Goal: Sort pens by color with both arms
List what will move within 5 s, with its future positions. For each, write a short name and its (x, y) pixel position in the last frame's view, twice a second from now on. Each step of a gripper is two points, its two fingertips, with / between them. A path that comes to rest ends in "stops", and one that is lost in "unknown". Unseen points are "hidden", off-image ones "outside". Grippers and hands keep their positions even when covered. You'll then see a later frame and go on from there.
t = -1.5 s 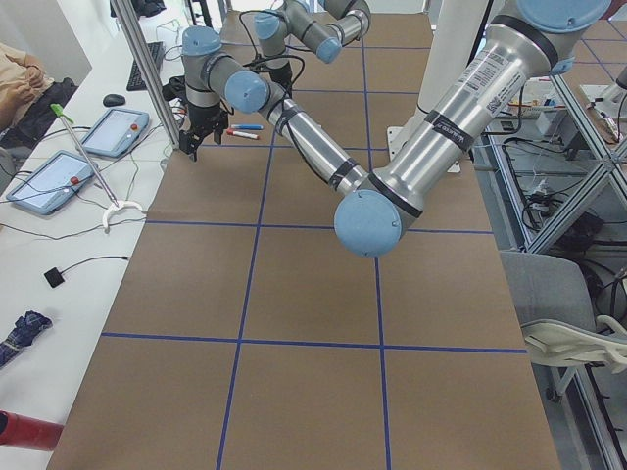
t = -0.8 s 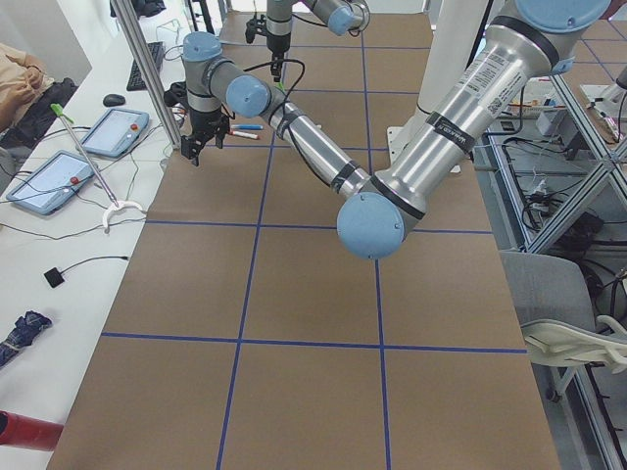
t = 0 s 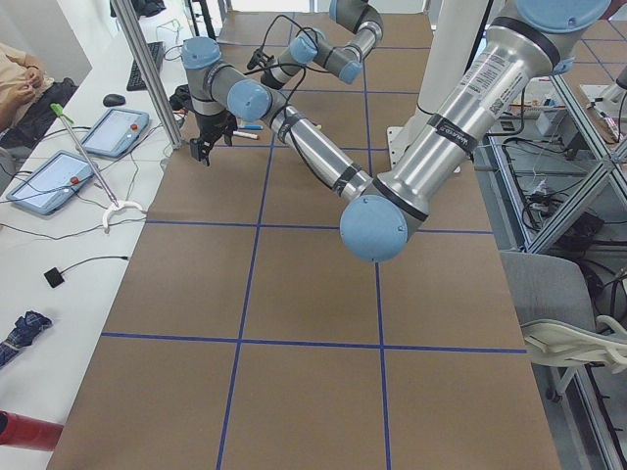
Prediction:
robot's left gripper: (207, 164)/(228, 146) (207, 166)/(228, 148) (207, 167)/(228, 149) (207, 168)/(227, 150) (207, 167)/(228, 148) (214, 158)/(231, 138) (235, 147)/(248, 127) (264, 128)/(270, 110) (293, 120)/(295, 105) (315, 125)/(315, 113) (318, 131)/(318, 122)
robot's right gripper: (247, 105)/(249, 102) (238, 115)/(239, 113) (232, 123)/(234, 120) (235, 129)/(237, 125) (233, 132)/(241, 120) (226, 123)/(234, 111) (223, 100)/(231, 89) (234, 71)/(239, 60) (249, 51)/(249, 41) (256, 43)/(254, 33) (257, 42)/(254, 32)

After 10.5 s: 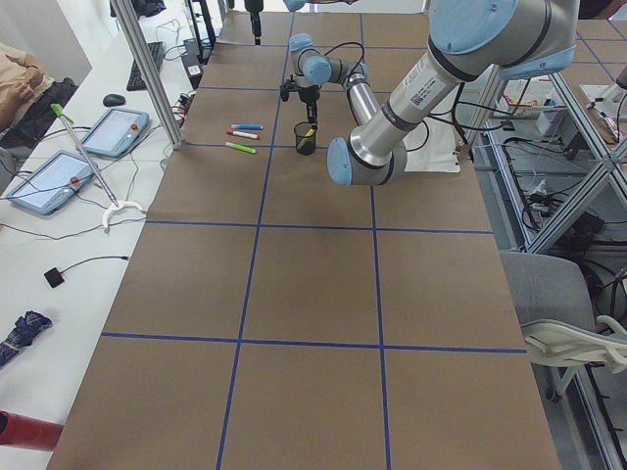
yellow highlighter pen: (307, 137) (305, 135) (302, 126) (293, 119) (279, 120) (264, 120) (254, 133) (243, 145) (233, 158) stops
robot's left gripper: (315, 131)/(315, 127) (315, 128)/(315, 126) (312, 118)/(312, 116) (310, 104)/(310, 101) (299, 104)/(299, 100) (280, 118)/(281, 114) (253, 144)/(254, 141) (243, 159)/(245, 155) (242, 163)/(245, 154) (241, 162)/(248, 145) (238, 166)/(246, 150)

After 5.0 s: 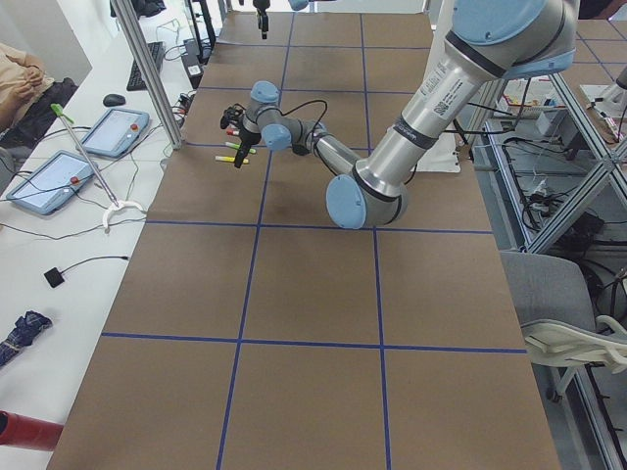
robot's left gripper: (237, 167)/(246, 152) (222, 193)/(236, 177) (200, 246)/(220, 225) (216, 298)/(234, 271) (244, 321)/(258, 289) (258, 321)/(270, 289) (261, 324)/(274, 291) stops
robot's right gripper: (264, 39)/(261, 29) (275, 20)/(273, 10) (292, 8)/outside (310, 4)/outside (313, 4)/outside (313, 3)/outside (311, 0)/outside stops

